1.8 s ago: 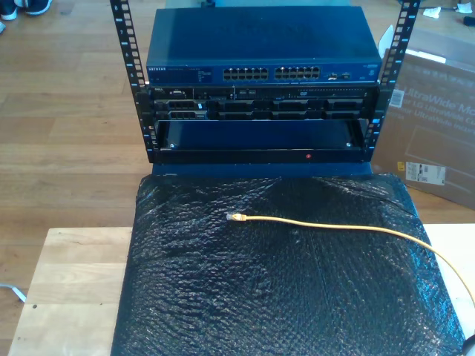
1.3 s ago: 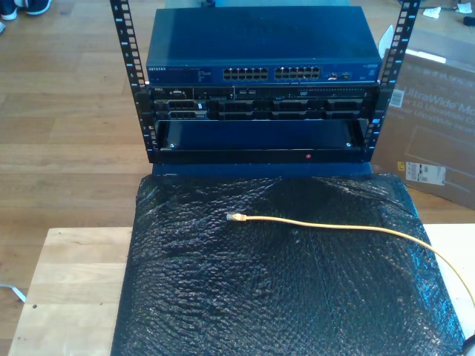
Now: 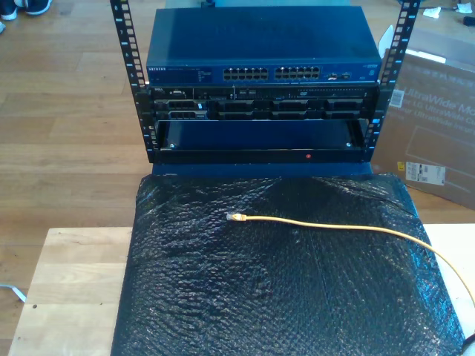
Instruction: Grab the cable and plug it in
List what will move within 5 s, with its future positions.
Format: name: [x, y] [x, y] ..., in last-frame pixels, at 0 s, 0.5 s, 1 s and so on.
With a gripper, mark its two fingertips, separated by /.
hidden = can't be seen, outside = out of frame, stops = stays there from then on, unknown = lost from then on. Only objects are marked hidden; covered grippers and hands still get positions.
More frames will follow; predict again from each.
robot's left gripper: outside outside outside outside [26, 329]/outside [37, 312]/outside [63, 297]/[52, 347] [64, 299]/[53, 349] [66, 302]/[55, 352] stops
robot's right gripper: outside outside outside outside outside outside outside [442, 159]/[449, 115] [353, 178]/[354, 138] [294, 207]/[297, 169] [262, 227]/[265, 197]

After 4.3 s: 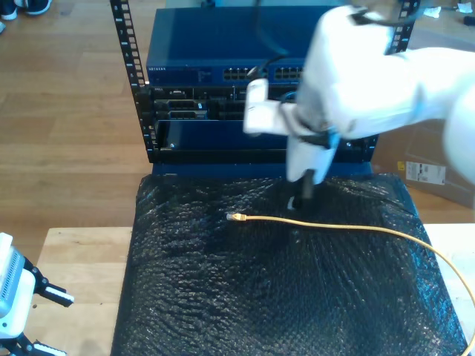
yellow ethernet cable: [370, 228] [370, 228] [370, 228] [370, 228] [370, 228] [370, 228] [369, 227] [369, 234] [373, 252] [372, 254] [371, 257]
robot's left gripper: [67, 302]/[55, 352] [67, 303]/[56, 353] [67, 303]/[56, 353] [67, 303]/[56, 353] [68, 303]/[56, 353] [68, 303]/[56, 353] [68, 304]/[56, 354] [72, 304]/[59, 355] [116, 275]/[107, 322] [200, 233]/[192, 278] [247, 217]/[241, 261]
robot's right gripper: [307, 202]/[308, 163] [265, 225]/[268, 189] [258, 225]/[260, 199] [259, 221]/[261, 204] [259, 222]/[260, 210] [258, 218]/[259, 211] [261, 204]/[261, 198] [271, 217]/[270, 211] [292, 229]/[292, 223] [289, 219]/[288, 212] [286, 220]/[286, 213]

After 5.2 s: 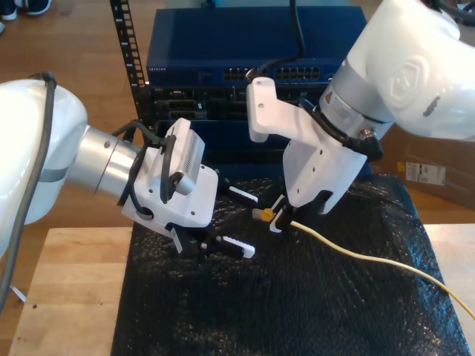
yellow ethernet cable: [370, 258] [369, 259] [369, 261] [369, 262] [368, 262] [367, 262] [365, 262] [363, 260] [360, 253] [343, 241] [337, 240]
robot's left gripper: [250, 207]/[245, 251] [251, 210]/[247, 244] [253, 203]/[251, 233] [255, 210]/[253, 230] [252, 218]/[252, 223] [239, 213]/[239, 217] [228, 208]/[228, 209] [225, 196]/[223, 196] [216, 187]/[212, 187] [206, 171]/[200, 170] [204, 167]/[198, 166]
robot's right gripper: [286, 221]/[285, 214] [283, 223]/[283, 216] [283, 225]/[283, 218] [283, 225]/[283, 218] [279, 224]/[279, 217] [312, 221]/[315, 182] [310, 211]/[308, 164] [307, 198]/[305, 137] [272, 202]/[266, 132] [252, 178]/[248, 104] [244, 175]/[243, 112]

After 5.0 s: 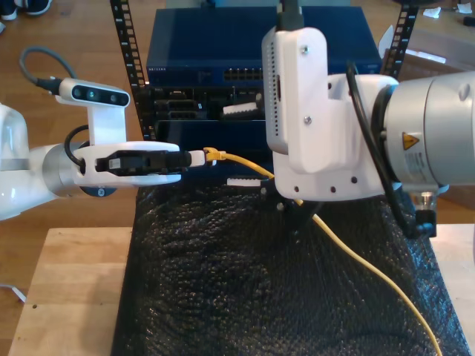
yellow ethernet cable: [337, 240] [336, 242] [336, 242] [339, 237] [341, 232] [350, 231] [370, 236] [390, 240] [415, 239] [430, 229] [437, 234]
robot's left gripper: [203, 166]/[197, 166] [204, 169]/[199, 168] [212, 174]/[206, 173] [213, 175]/[207, 174] [213, 175]/[207, 174] [214, 177]/[187, 173] [222, 173]/[176, 166] [194, 137]/[159, 136] [152, 156]/[138, 161] [86, 184]/[80, 208] [25, 231]/[2, 276]
robot's right gripper: [245, 175]/[243, 110] [243, 172]/[241, 129] [239, 174]/[238, 138] [237, 174]/[236, 143] [234, 165]/[234, 151] [234, 164]/[234, 154] [233, 164]/[233, 155] [270, 192]/[269, 183] [346, 209]/[347, 202] [383, 199]/[384, 193] [403, 202]/[404, 196]

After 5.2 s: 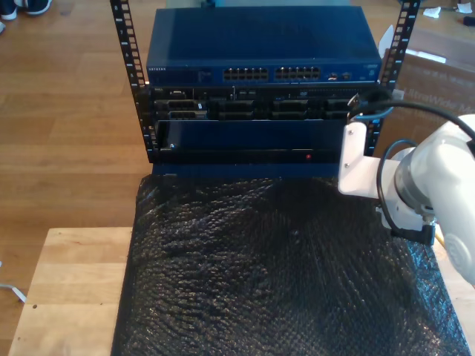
yellow ethernet cable: [439, 238] [439, 242] [438, 245] [438, 248] [433, 250] [429, 254] [422, 237] [409, 206] [403, 202] [396, 199] [393, 208]
robot's right gripper: [401, 208]/[402, 201] [400, 212]/[401, 205] [400, 216]/[401, 210] [401, 221]/[401, 214] [385, 188]/[385, 181] [365, 171]/[366, 165] [358, 148]/[359, 141] [345, 86]/[346, 80] [330, 97]/[330, 92] [292, 97]/[290, 92] [281, 106]/[279, 100]

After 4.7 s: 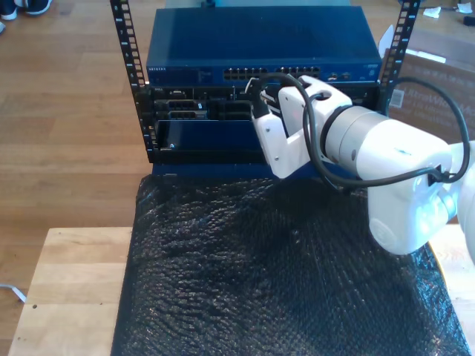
yellow ethernet cable: [393, 197] [393, 215] [395, 221] [399, 211] [403, 200] [405, 200] [405, 201] [402, 201] [398, 198] stops
robot's right gripper: [285, 97]/[283, 92] [282, 124]/[280, 119] [306, 130]/[305, 124] [316, 103]/[316, 98] [327, 95]/[328, 90] [333, 96]/[334, 92] [338, 94]/[339, 90] [338, 91]/[339, 87] [335, 86]/[336, 83] stops

